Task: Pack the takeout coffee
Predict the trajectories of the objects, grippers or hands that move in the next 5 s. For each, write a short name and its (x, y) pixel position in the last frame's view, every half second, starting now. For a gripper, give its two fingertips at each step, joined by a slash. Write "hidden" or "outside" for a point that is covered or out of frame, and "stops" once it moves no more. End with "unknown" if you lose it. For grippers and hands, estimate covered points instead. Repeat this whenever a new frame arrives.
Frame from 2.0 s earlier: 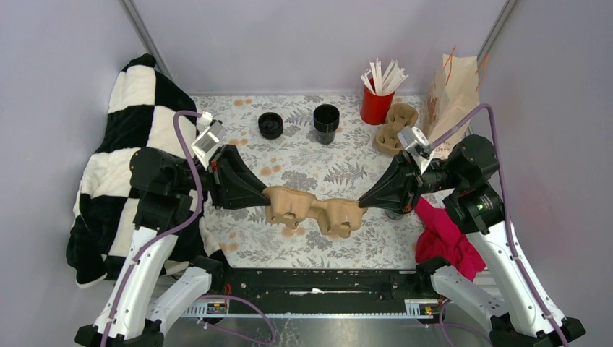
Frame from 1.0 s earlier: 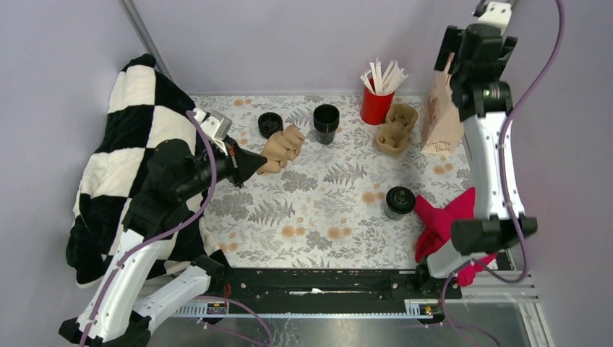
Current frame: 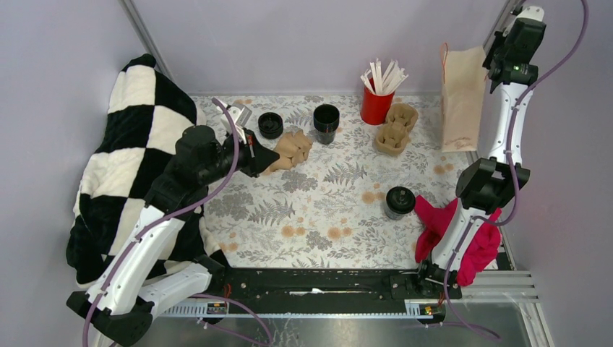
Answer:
brown cardboard cup carrier: (288, 152) (268, 135) (223, 107) (229, 92) (268, 133) (275, 144) (276, 149) (279, 156) (292, 165) (301, 168) hidden
paper bag with orange handles: (463, 100) (433, 89) (371, 128) (297, 157) (295, 173) (296, 174) (294, 173) (298, 173) (305, 173) stops
robot's left gripper: (279, 154)/(279, 154) (262, 148)/(262, 148) (205, 127)/(205, 127) (205, 110)/(205, 110) (262, 137)/(262, 137) (259, 140)/(259, 140) (268, 143)/(268, 143) (273, 148)/(273, 148) (279, 162)/(279, 162) (292, 171)/(292, 171) (305, 174)/(305, 174)
robot's right gripper: (495, 56)/(495, 56) outside (367, 45)/(367, 45) (289, 109)/(289, 109) (288, 122)/(288, 122) (292, 122)/(292, 122) (290, 124)/(290, 124) (279, 129)/(279, 129) (290, 131)/(290, 131) (290, 129)/(290, 129) (298, 129)/(298, 129)

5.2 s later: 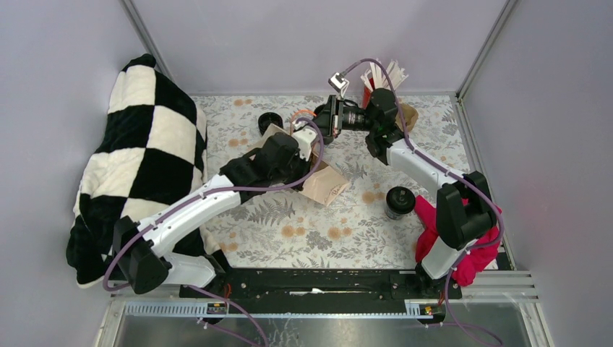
brown cardboard cup carrier: hidden hidden (312, 197) (311, 200) hidden hidden hidden hidden hidden (309, 167) (309, 180)
paper bag with orange handles: (306, 170) (305, 181) (304, 195) (303, 196) (299, 191) (297, 170) (292, 177) (294, 173) (289, 165) (306, 173) (306, 181)
robot's left gripper: (307, 176)/(310, 178) (272, 156)/(301, 161) (241, 209)/(264, 201) (272, 227)/(283, 224) (286, 186)/(286, 186) (282, 173)/(282, 173) (276, 180)/(276, 180) (273, 165)/(273, 165) (274, 153)/(274, 153) (273, 208)/(273, 208) (279, 200)/(279, 200)
robot's right gripper: (299, 132)/(299, 132) (301, 139)/(301, 139) (297, 166)/(297, 166) (299, 176)/(299, 176) (301, 138)/(301, 138) (304, 136)/(304, 136) (304, 142)/(304, 142) (308, 131)/(308, 131) (288, 105)/(288, 105) (283, 139)/(283, 139) (282, 160)/(282, 160)

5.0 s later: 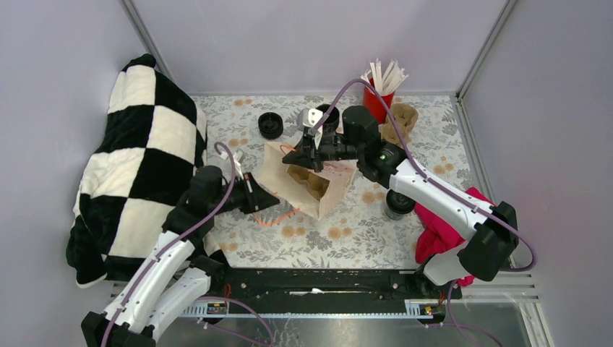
paper bag with orange handles: (306, 181) (283, 200) (284, 109) (259, 142) (292, 160) (308, 165) (313, 168) (308, 159) (312, 160) (303, 165) (312, 168)
robot's left gripper: (279, 199)/(279, 199) (276, 170)/(276, 170) (275, 98)/(275, 98) (278, 116)/(278, 116) (270, 138)/(270, 138) (267, 164)/(275, 160) (271, 144)/(271, 144) (254, 100)/(259, 100) (229, 154)/(252, 144) (243, 159)/(262, 147) (242, 135)/(259, 123)
robot's right gripper: (282, 160)/(282, 160) (289, 152)/(289, 152) (298, 103)/(298, 103) (310, 136)/(310, 136) (312, 118)/(312, 118) (303, 130)/(303, 130) (302, 121)/(302, 121) (302, 97)/(302, 97) (299, 106)/(299, 106) (297, 113)/(297, 113) (296, 116)/(296, 116)

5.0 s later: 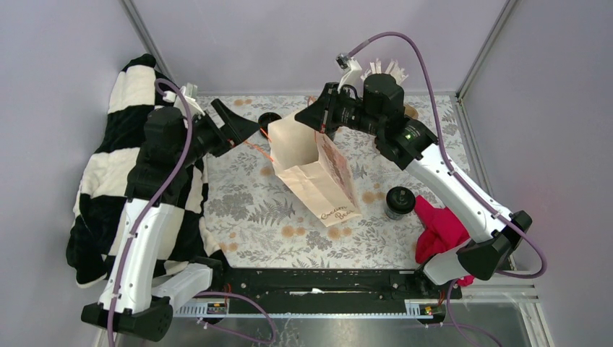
brown cardboard cup carrier: hidden hidden (265, 151) hidden (312, 180) (311, 172) hidden hidden hidden hidden (324, 177)
paper bag with orange handles: (313, 169) (299, 163) (277, 148) (285, 189) (306, 178) (309, 167) (312, 172) (315, 181) (318, 190) (318, 182) (319, 174)
robot's left gripper: (241, 135)/(259, 124) (252, 122)/(252, 122) (237, 95)/(237, 95) (261, 137)/(261, 137) (256, 130)/(256, 130) (267, 148)/(267, 148) (269, 188)/(269, 188) (283, 217)/(283, 217) (293, 224)/(293, 224) (287, 188)/(287, 188) (289, 155)/(289, 155)
robot's right gripper: (296, 116)/(296, 116) (297, 116)/(297, 116) (298, 109)/(298, 109) (291, 140)/(291, 140) (306, 122)/(306, 122) (302, 120)/(302, 120) (288, 126)/(288, 126) (288, 160)/(288, 160) (296, 173)/(296, 173) (312, 154)/(321, 145) (357, 142)/(386, 131)

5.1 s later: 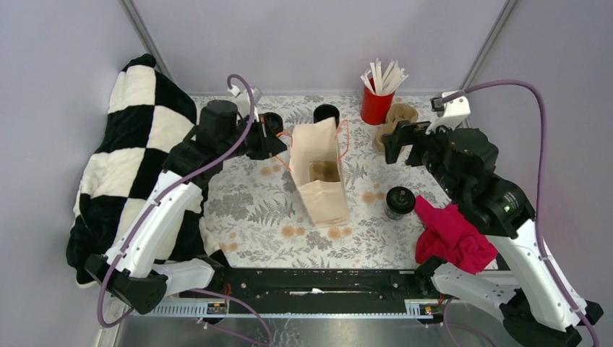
brown cardboard cup carrier: (324, 177) (283, 187) (273, 185) (273, 184) (273, 184) (278, 187) (284, 192) (291, 198) stops
paper bag with orange handles: (319, 172) (283, 179) (274, 177) (273, 177) (272, 178) (279, 182) (287, 189) (296, 195) (297, 194) (291, 189) (293, 185)
black lidded coffee cup: (399, 202) (399, 202) (399, 202) (399, 202) (398, 201) (380, 201) (354, 201) (327, 200) (308, 196) (295, 189) (298, 188)
robot's left gripper: (286, 146)/(286, 146) (277, 135)/(277, 135) (281, 147)/(281, 147) (269, 142)/(269, 142) (269, 142)/(269, 142) (291, 148)/(291, 148) (314, 173)/(314, 173) (315, 163)/(315, 163) (314, 149)/(314, 149) (324, 149)/(324, 149) (301, 136)/(307, 131)
robot's right gripper: (382, 135)/(416, 130) (384, 166)/(414, 167) (387, 194)/(416, 195) (387, 194)/(413, 195) (388, 195)/(412, 196) (381, 185)/(403, 185) (363, 159)/(378, 146) (329, 189)/(339, 170) (313, 208)/(324, 185) (294, 209)/(302, 183) (296, 194)/(305, 168)

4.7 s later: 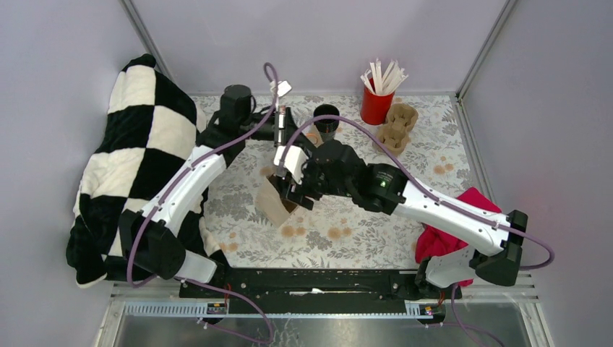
brown cardboard cup carrier: (285, 199) (289, 196) (288, 191) (293, 190) (295, 189) (296, 188) (298, 188) (299, 189) (306, 173) (312, 159) hidden
paper bag with orange handles: (289, 187) (291, 184) (289, 182) (291, 183) (292, 183) (291, 184) (294, 185) (296, 186) (306, 171) (314, 161) (301, 179)
black lidded coffee cup: (290, 186) (296, 182) (295, 172) (298, 169) (303, 167) (306, 164) (306, 165) (306, 166) (315, 149) (323, 136) (319, 145)
robot's left gripper: (317, 148)/(317, 148) (283, 124)/(300, 112) (263, 142)/(287, 130) (289, 134)/(309, 124) (288, 121)/(307, 119) (292, 127)/(301, 127) (286, 124)/(312, 125) (299, 136)/(307, 137) (319, 107)/(319, 107) (295, 115)/(295, 115) (282, 126)/(282, 126)
robot's right gripper: (288, 194)/(296, 168) (298, 190)/(307, 165) (295, 176)/(308, 153) (299, 172)/(316, 153) (301, 172)/(318, 153) (306, 165)/(325, 150) (306, 167)/(325, 152) (306, 168)/(324, 154) (319, 130)/(342, 122) (317, 132)/(340, 123) (308, 143)/(330, 134)

